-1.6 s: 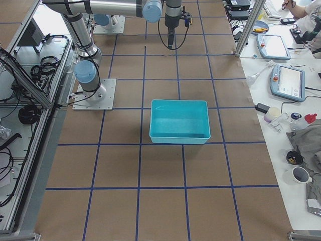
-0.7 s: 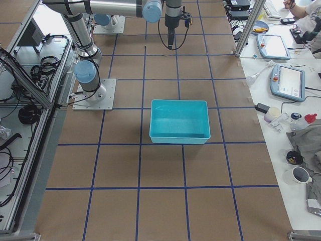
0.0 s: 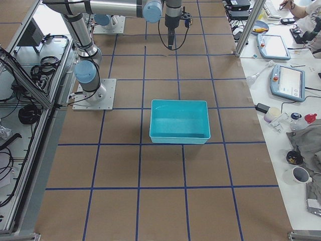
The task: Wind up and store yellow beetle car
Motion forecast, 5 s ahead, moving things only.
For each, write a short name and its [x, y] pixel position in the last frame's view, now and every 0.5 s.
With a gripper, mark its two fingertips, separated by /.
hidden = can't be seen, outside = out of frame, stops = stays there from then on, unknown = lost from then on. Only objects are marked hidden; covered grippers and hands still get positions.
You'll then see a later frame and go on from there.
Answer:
robot's left gripper: outside outside outside outside outside outside [185, 1]/[175, 3] [190, 12]/[180, 11] [194, 16]/[184, 15] [195, 17]/[185, 16] [195, 19]/[185, 18]

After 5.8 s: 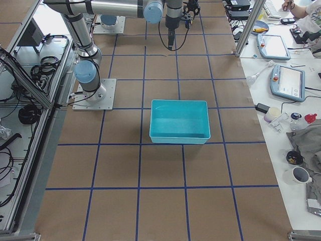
robot's left gripper: [193, 20]/[187, 19] [192, 20]/[187, 19] [192, 20]/[187, 19] [192, 20]/[187, 19] [191, 20]/[187, 20] [190, 18]/[186, 18] [190, 17]/[185, 17] [190, 17]/[185, 16] [189, 16]/[185, 15] stops

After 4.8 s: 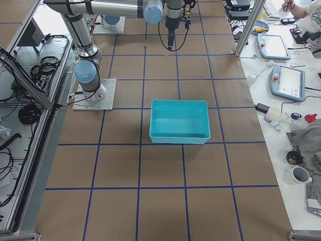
yellow toy beetle car: [188, 10] [188, 10] [188, 12] [190, 27] [192, 45] [195, 64] [198, 83] stops
robot's left gripper: [189, 13]/[184, 13] [189, 13]/[184, 13] [190, 13]/[184, 12] [191, 12]/[182, 11] [191, 12]/[182, 11] [192, 11]/[182, 10] [191, 5]/[181, 6] outside outside outside outside
robot's right gripper: [170, 40]/[170, 50] [170, 40]/[169, 50] [170, 40]/[170, 50] [170, 40]/[170, 50] [170, 41]/[170, 50] [171, 41]/[171, 50] [177, 40]/[177, 49] [181, 48]/[186, 57] [188, 60]/[198, 67] [190, 68]/[201, 73] [192, 78]/[204, 81]

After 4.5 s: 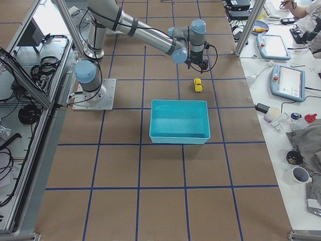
yellow toy beetle car: [198, 85] [198, 85] [198, 85] [197, 85] [197, 84] [200, 84] [204, 83] [198, 93] [187, 106] [177, 120] [175, 123]
robot's right gripper: [190, 69]/[201, 73] [192, 78]/[204, 81] [191, 81]/[203, 84] [190, 83]/[202, 85] [193, 84]/[199, 85] [200, 80]/[207, 81] [202, 80]/[210, 81] [194, 96]/[202, 97] [179, 112]/[187, 114] [173, 119]/[180, 120] [170, 119]/[182, 122]

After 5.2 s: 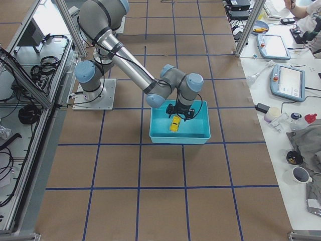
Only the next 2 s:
robot's right gripper: [170, 117]/[185, 120] [174, 104]/[189, 110] [176, 77]/[183, 88] [176, 47]/[177, 58] [174, 37]/[175, 47]

